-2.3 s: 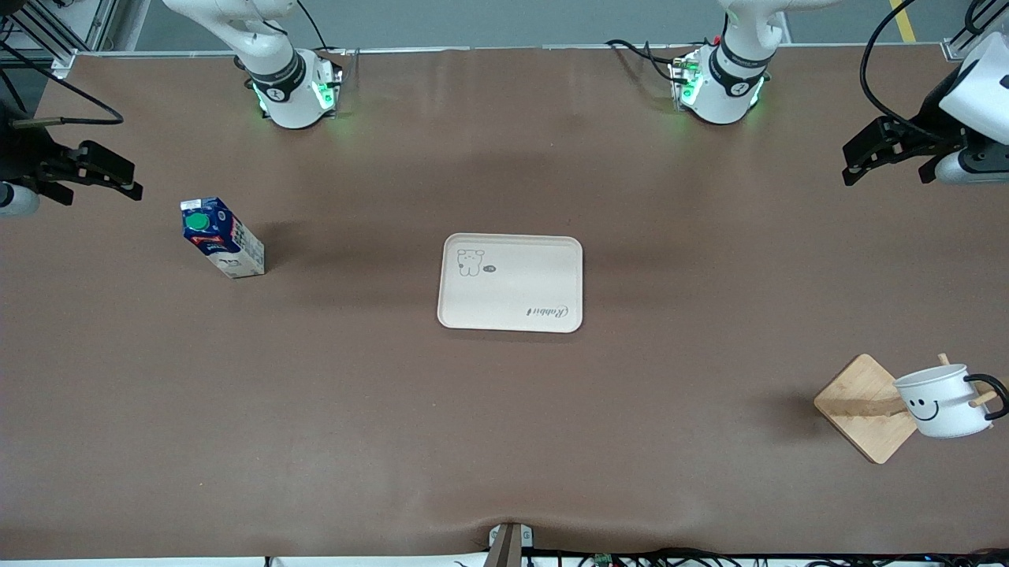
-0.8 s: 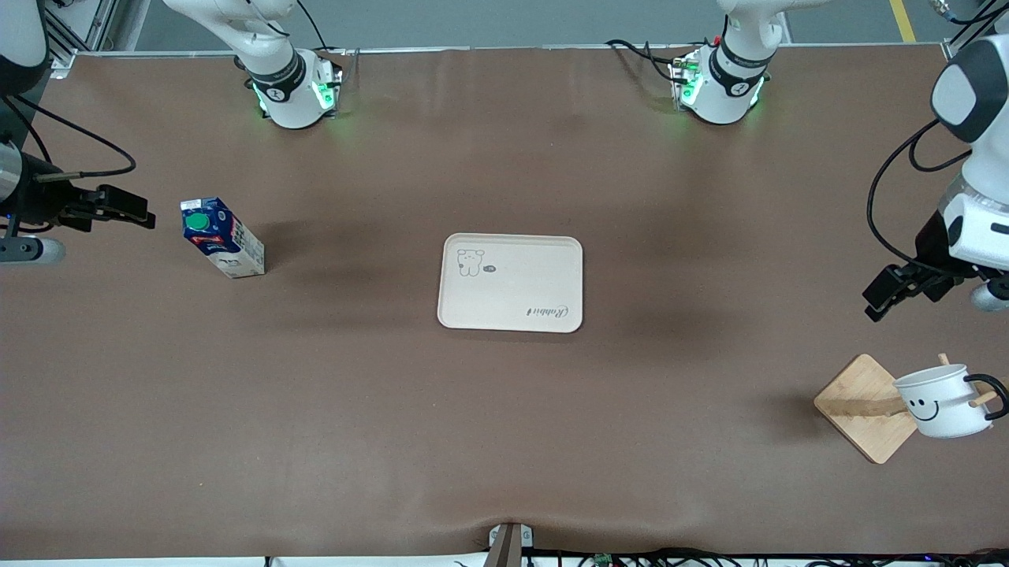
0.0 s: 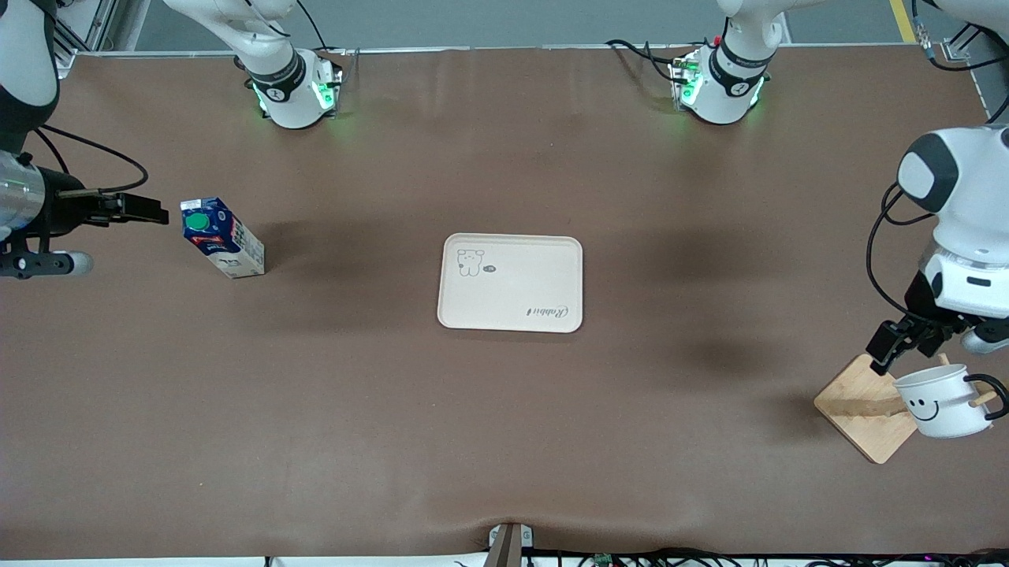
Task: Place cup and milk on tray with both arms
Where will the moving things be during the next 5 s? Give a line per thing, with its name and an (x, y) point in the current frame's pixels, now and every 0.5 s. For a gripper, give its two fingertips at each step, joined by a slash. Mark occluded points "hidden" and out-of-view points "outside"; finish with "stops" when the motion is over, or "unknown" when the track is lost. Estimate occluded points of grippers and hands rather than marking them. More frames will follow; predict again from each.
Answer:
blue and white milk carton: (224, 238) (224, 238) (224, 238) (224, 238) (224, 238) (224, 238) (224, 238) (224, 238) (219, 243) (200, 258) (187, 274)
white smiley mug: (944, 400) (944, 400) (948, 404) (950, 409) (946, 415) (933, 414) (897, 387) (784, 348) (656, 301) (585, 276) (570, 271)
robot's left gripper: (879, 373)/(923, 356) (886, 398)/(920, 387) (893, 411)/(918, 403) (905, 412)/(912, 410) (896, 416)/(903, 415) (884, 409)/(891, 408) (850, 378)/(858, 377) (752, 336)/(757, 336) (627, 293)/(631, 293) (555, 267)/(558, 266) (529, 258)/(533, 257)
robot's right gripper: (107, 215)/(162, 213) (123, 219)/(175, 218) (143, 222)/(192, 221) (162, 225)/(210, 224) (165, 228)/(212, 226) (176, 224)/(222, 221) (180, 224)/(224, 220) (186, 223)/(223, 220) (184, 227)/(217, 224) (165, 239)/(198, 237) (140, 246)/(174, 244)

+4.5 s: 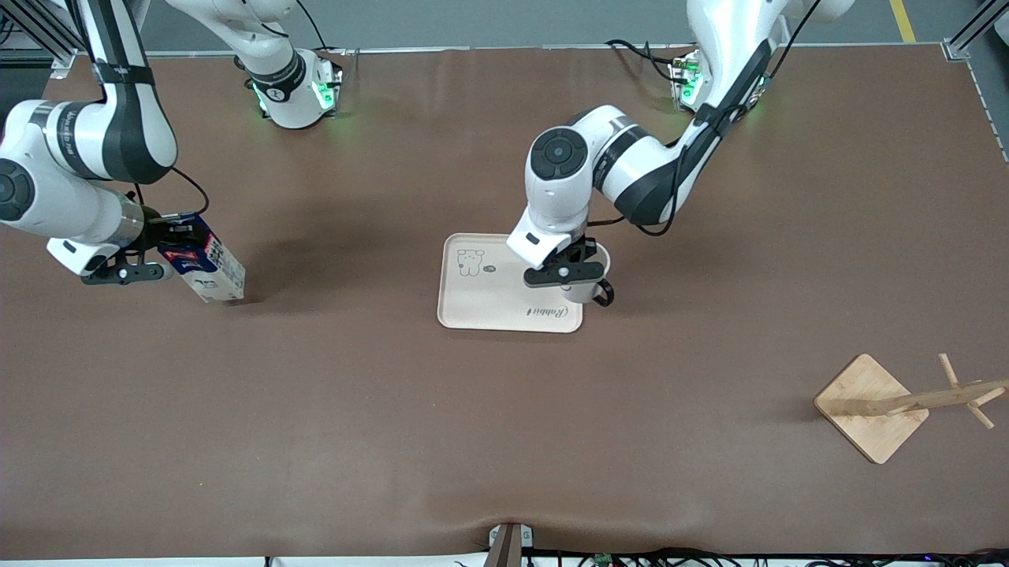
blue and white milk carton: (200, 258) (187, 274) (182, 286) (239, 281) (325, 262) (388, 255) (441, 252) (464, 250) stops
white smiley mug: (585, 276) (570, 271) (557, 266) stops
robot's left gripper: (555, 267)/(558, 266) (529, 258)/(533, 257) (530, 262)/(533, 261) (524, 267)/(546, 264) (569, 290)/(618, 278) (708, 313)/(762, 295) (821, 294)/(885, 281) (854, 257)/(924, 244) (865, 212)/(935, 201) (858, 194)/(926, 183) (863, 193)/(932, 182)
robot's right gripper: (165, 239)/(198, 237) (140, 246)/(174, 244) (136, 270)/(174, 267) (195, 265)/(228, 263) (293, 246)/(326, 244) (385, 230)/(418, 233) (433, 237)/(464, 241) (444, 236)/(475, 239) (444, 237)/(475, 238) (450, 234)/(481, 234) (451, 234)/(482, 233)

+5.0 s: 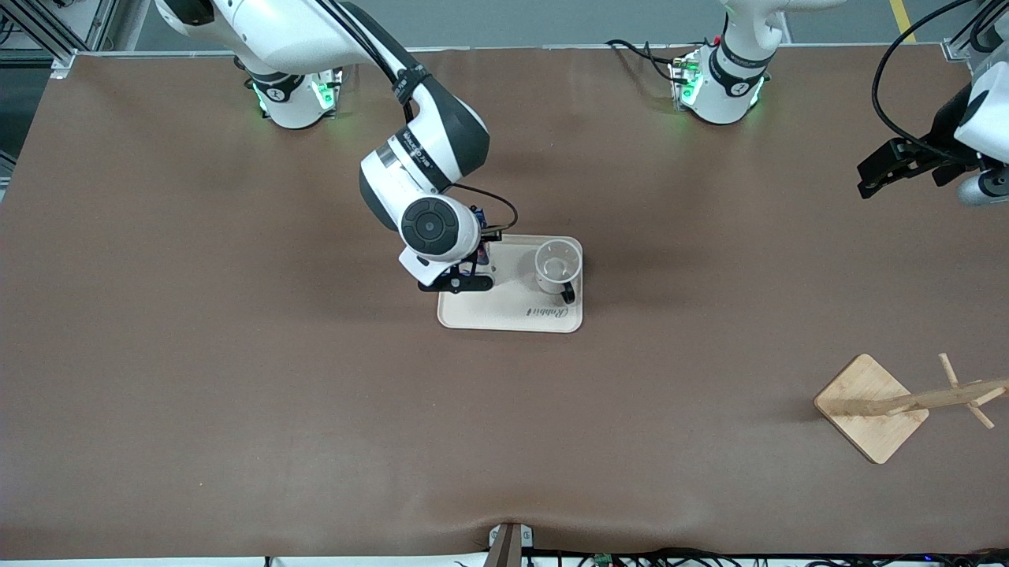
robot's right gripper: (451, 234)/(482, 233) (450, 235)/(480, 234) (443, 237)/(481, 236) (439, 239)/(484, 239) (438, 243)/(483, 243) (432, 242)/(480, 242) (360, 275)/(413, 276) (155, 255)/(211, 265) (60, 223)/(118, 234) (84, 191)/(141, 200) (106, 192)/(166, 197)

